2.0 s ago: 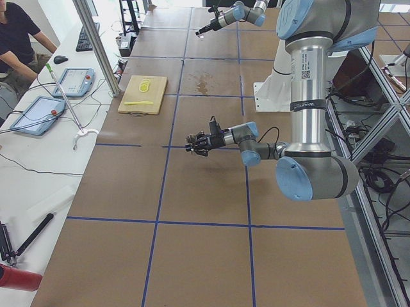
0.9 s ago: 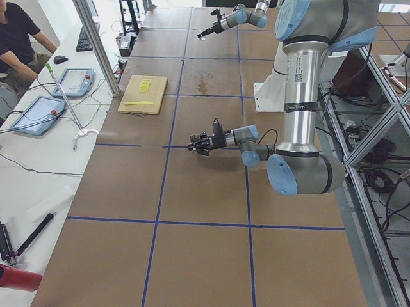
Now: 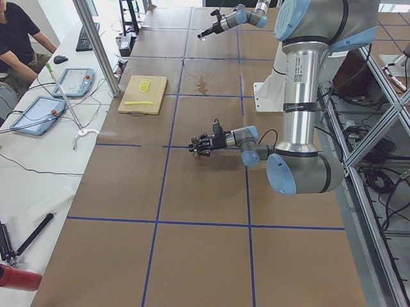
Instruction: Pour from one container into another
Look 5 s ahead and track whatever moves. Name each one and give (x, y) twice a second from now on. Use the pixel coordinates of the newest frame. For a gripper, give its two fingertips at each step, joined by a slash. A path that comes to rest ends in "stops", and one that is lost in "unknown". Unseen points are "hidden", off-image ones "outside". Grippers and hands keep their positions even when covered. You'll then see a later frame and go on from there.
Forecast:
clear glass cup: (202, 36) (202, 37) (202, 37) (202, 37) (203, 39) (205, 43) (208, 47) (210, 51) stops
robot's left gripper: (189, 151)/(189, 147) (190, 151)/(189, 145) (193, 153)/(193, 140) (197, 155)/(197, 142) (206, 154)/(207, 141) (212, 147)/(214, 133) (214, 141)/(217, 127) stops
robot's right gripper: (198, 38)/(201, 37) (198, 39)/(201, 37) (198, 39)/(201, 37) (198, 39)/(201, 38) (199, 40)/(201, 38) (201, 45)/(203, 43) (205, 50)/(207, 47) (207, 53)/(208, 49) (207, 54)/(208, 51) stops

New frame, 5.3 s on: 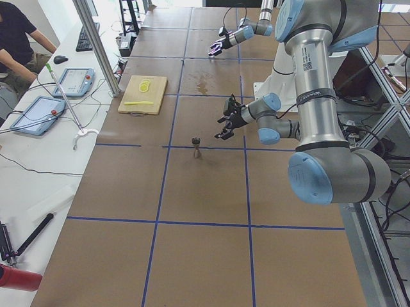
robot's left gripper: (215, 137)/(218, 123) (216, 136)/(218, 122) (218, 133)/(221, 119) (226, 126)/(229, 112) (234, 122)/(237, 107) (227, 118)/(232, 105) (201, 113)/(209, 102) (170, 130)/(183, 119) (152, 175)/(165, 158) (165, 208)/(175, 187) (177, 220)/(185, 197)
robot's right gripper: (210, 56)/(211, 49) (213, 52)/(214, 45) (219, 52)/(220, 45) (228, 48)/(228, 41) (234, 37)/(235, 31) (230, 23)/(229, 17) (216, 11)/(214, 4) (208, 3)/outside outside stops

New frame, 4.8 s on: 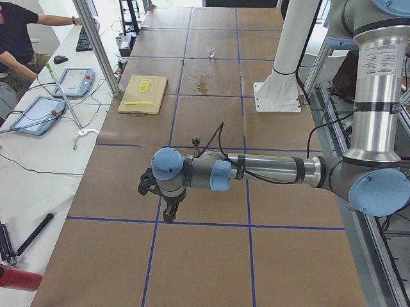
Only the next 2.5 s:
robot's right gripper: outside outside outside (203, 4)/outside stops

